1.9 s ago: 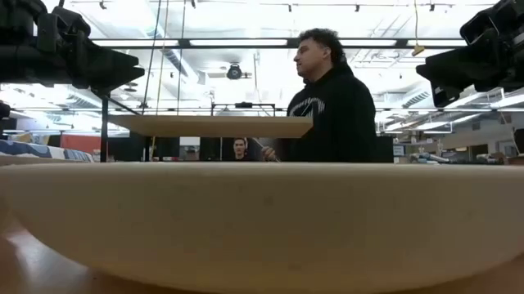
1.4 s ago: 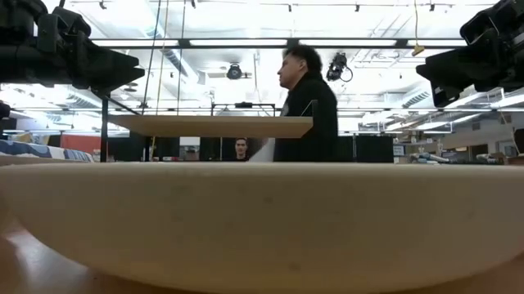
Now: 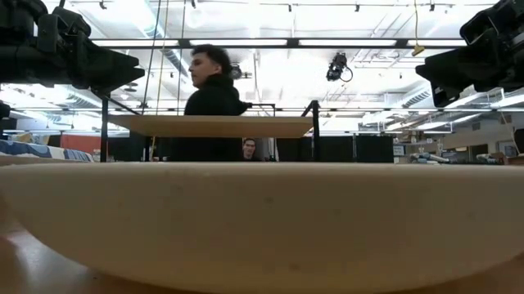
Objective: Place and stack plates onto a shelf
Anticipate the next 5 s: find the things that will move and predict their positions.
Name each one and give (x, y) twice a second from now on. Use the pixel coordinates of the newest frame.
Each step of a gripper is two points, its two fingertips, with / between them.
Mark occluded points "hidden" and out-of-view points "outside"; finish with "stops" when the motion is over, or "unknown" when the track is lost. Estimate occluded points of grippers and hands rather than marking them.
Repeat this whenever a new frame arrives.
robot's right gripper: (422, 66)/(414, 73) (408, 49)/(402, 60) (404, 38)/(400, 58) (398, 45)/(404, 57) (396, 77)/(404, 82) (397, 125)/(403, 125) (404, 160)/(408, 157) (400, 167)/(400, 164) (414, 177)/(412, 175) (422, 174)/(417, 172) (427, 173)/(421, 173)

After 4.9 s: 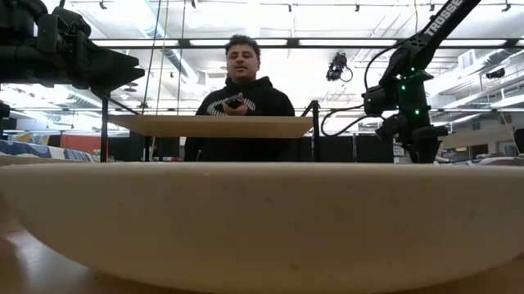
blue floral paper plate: (472, 171) (473, 173) hidden hidden hidden hidden hidden hidden (420, 146) (412, 126) (389, 96)
robot's right gripper: (426, 173)/(421, 172) (429, 173)/(423, 173) (439, 171)/(431, 172) (437, 174)/(430, 176) (433, 176)/(430, 177) (432, 177)/(432, 177) (432, 177)/(431, 177) (425, 166)/(424, 166) (405, 138)/(405, 138) (395, 113)/(395, 113) (378, 86)/(378, 86)

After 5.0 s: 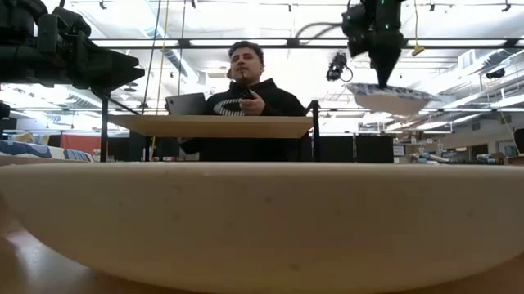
blue floral paper plate: (391, 98) (355, 71) (290, 34) (276, 54) (267, 77) (267, 97) (266, 100) (264, 109) stops
robot's right gripper: (381, 88)/(381, 88) (350, 68)/(350, 68) (302, 42)/(302, 43) (291, 44)/(291, 44) (287, 85)/(287, 85) (289, 101)/(289, 101) (292, 102)/(293, 103) (291, 101)/(294, 104) (291, 103)/(297, 108) (292, 103)/(298, 108) (303, 76)/(308, 83)

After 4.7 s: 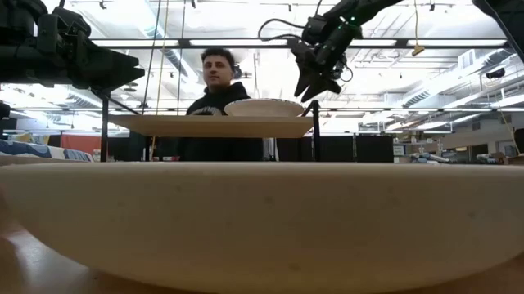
robot's left gripper: (145, 74)/(139, 64) (143, 65)/(135, 53) (137, 49)/(125, 34) (134, 73)/(118, 60) (99, 114)/(70, 103) (83, 167)/(52, 163) (69, 196)/(36, 197) (62, 199)/(39, 200) (58, 199)/(45, 199) (59, 199)/(52, 199) (75, 187)/(69, 187)
robot's right gripper: (296, 93)/(302, 99) (307, 59)/(311, 65) (328, 47)/(330, 55) (357, 61)/(357, 71) (363, 78)/(362, 87) stops

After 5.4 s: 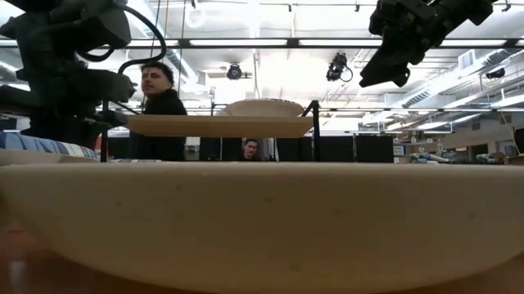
pink plastic plate: hidden (92, 176) (96, 169) (100, 169) (92, 155) (75, 131) (102, 68) (148, 55) (176, 65) (183, 94) (184, 104)
blue patterned paper plate: (162, 175) (191, 170) (199, 167) (207, 169) hidden hidden hidden hidden hidden hidden hidden
robot's left gripper: (89, 179)/(84, 180) (113, 161)/(110, 162) (112, 151)/(110, 152) (117, 150)/(116, 151) (123, 146)/(122, 147) (109, 102)/(109, 102) (133, 42)/(133, 42) (154, 40)/(154, 39) (167, 50)/(167, 50) (170, 85)/(171, 85) (170, 100)/(170, 100)

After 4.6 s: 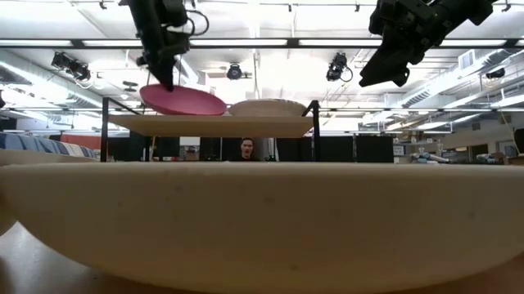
pink plastic plate: (183, 101) (184, 105) (181, 109) (185, 111) stops
robot's left gripper: (170, 91)/(171, 91) (170, 100)/(170, 100) (166, 100)/(167, 100) (163, 100)/(166, 101) (163, 100)/(168, 101) (170, 109)/(173, 109) (177, 107)/(179, 106) (179, 107)/(180, 106) (182, 106)/(183, 105) (184, 116)/(186, 115) (174, 116)/(174, 115)

